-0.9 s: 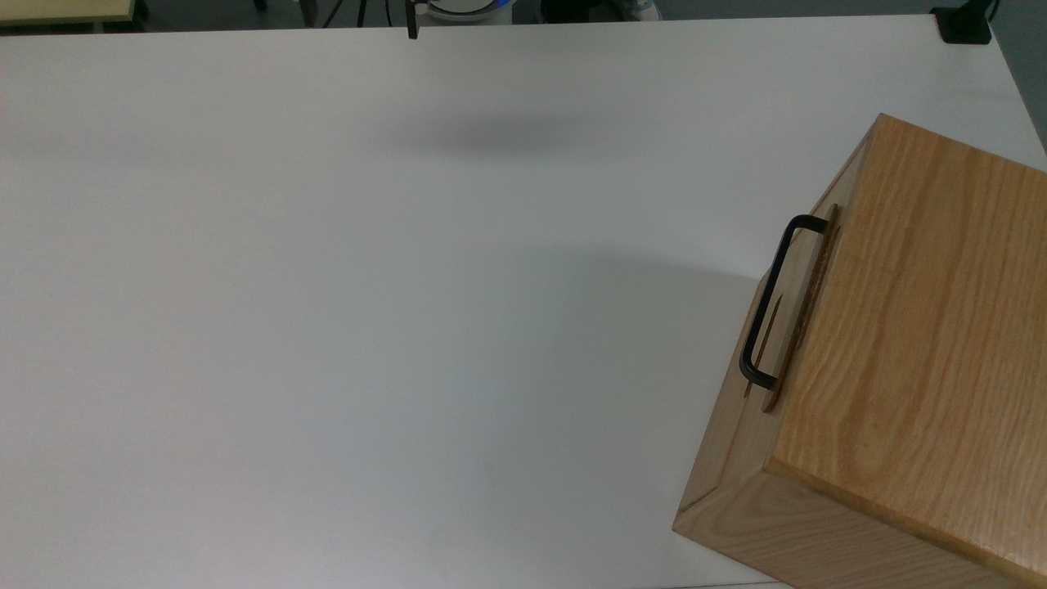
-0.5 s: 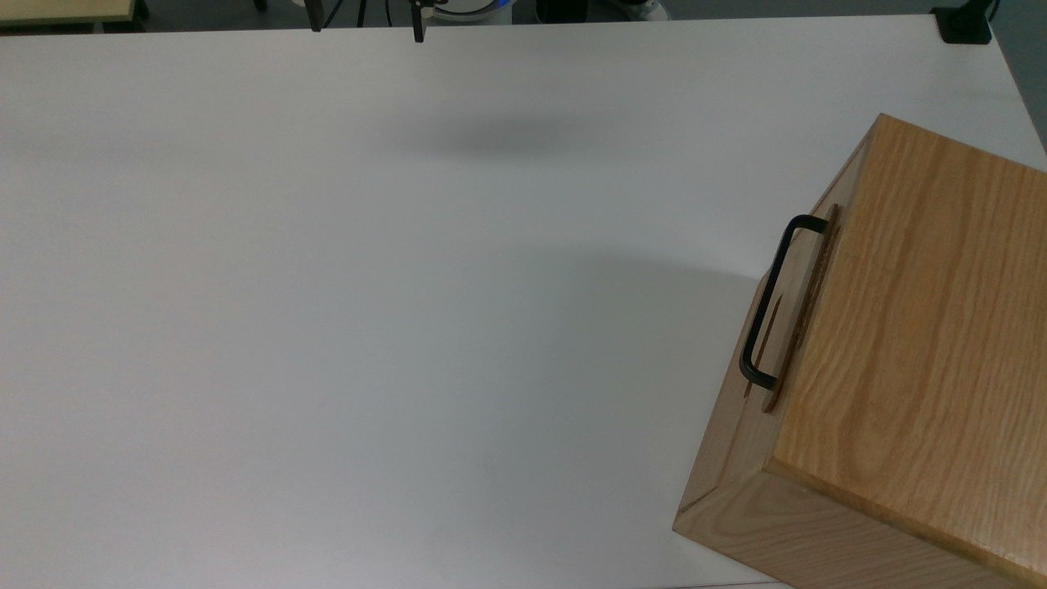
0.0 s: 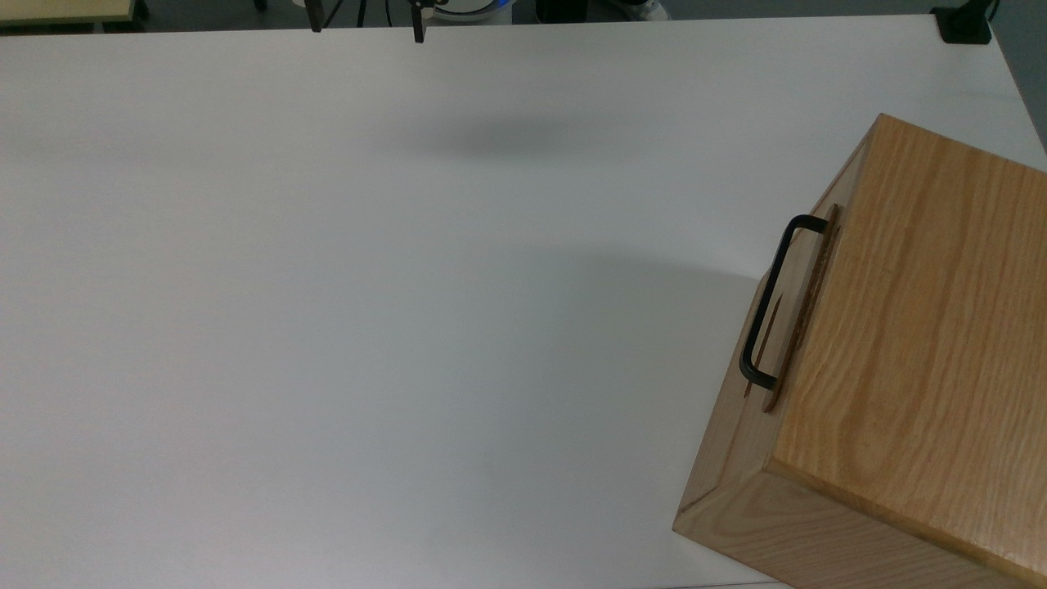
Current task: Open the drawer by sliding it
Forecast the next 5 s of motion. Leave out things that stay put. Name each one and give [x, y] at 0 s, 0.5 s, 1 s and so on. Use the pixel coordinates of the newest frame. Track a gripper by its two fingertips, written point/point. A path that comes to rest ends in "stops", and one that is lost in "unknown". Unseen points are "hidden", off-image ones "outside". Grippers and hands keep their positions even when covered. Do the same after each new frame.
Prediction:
wooden drawer with black handle: [949, 375] [949, 375] [949, 375] [949, 375] [949, 375] [949, 375] [947, 374] [938, 370] [921, 363] [858, 339] [797, 315]
gripper: [324, 33]/[417, 43] [327, 49]/[419, 52] [413, 85]/[503, 84] [579, 191]/[665, 192] [658, 235]/[746, 233] [696, 262]/[784, 262] [707, 282]/[791, 286] [751, 293]/[781, 294] [748, 293]/[759, 293] [684, 268]/[693, 268] [625, 248]/[633, 248]

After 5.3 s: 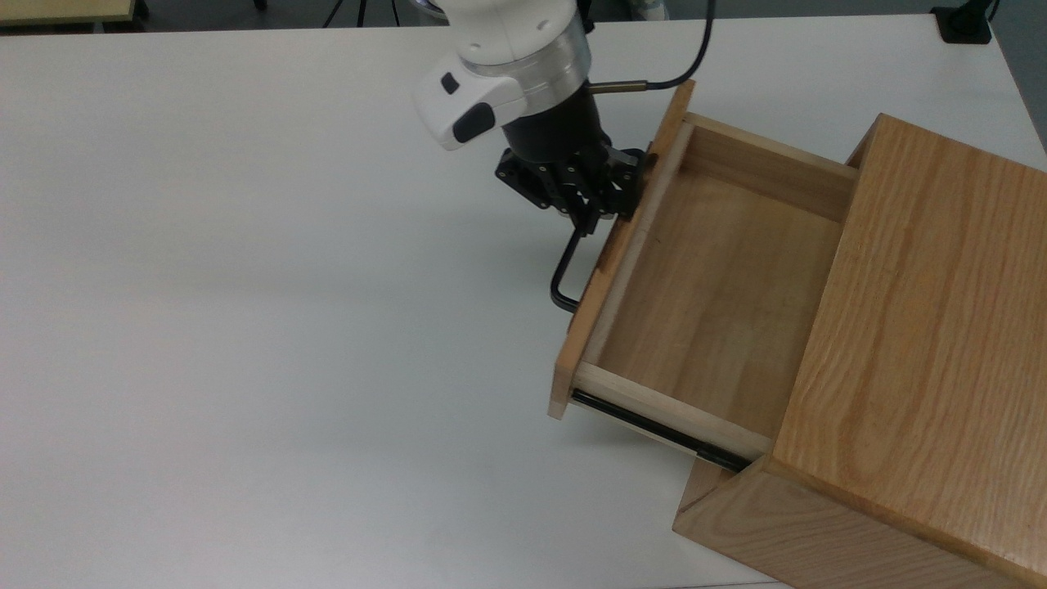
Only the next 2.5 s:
wooden drawer with black handle: [766, 303] [729, 293] [698, 282] [676, 272] stops
gripper: [589, 234]/[597, 235] [549, 229]/[557, 229] [479, 216]/[514, 215] [373, 152]/[462, 155] [305, 43]/[394, 58] [276, 18]/[371, 35]

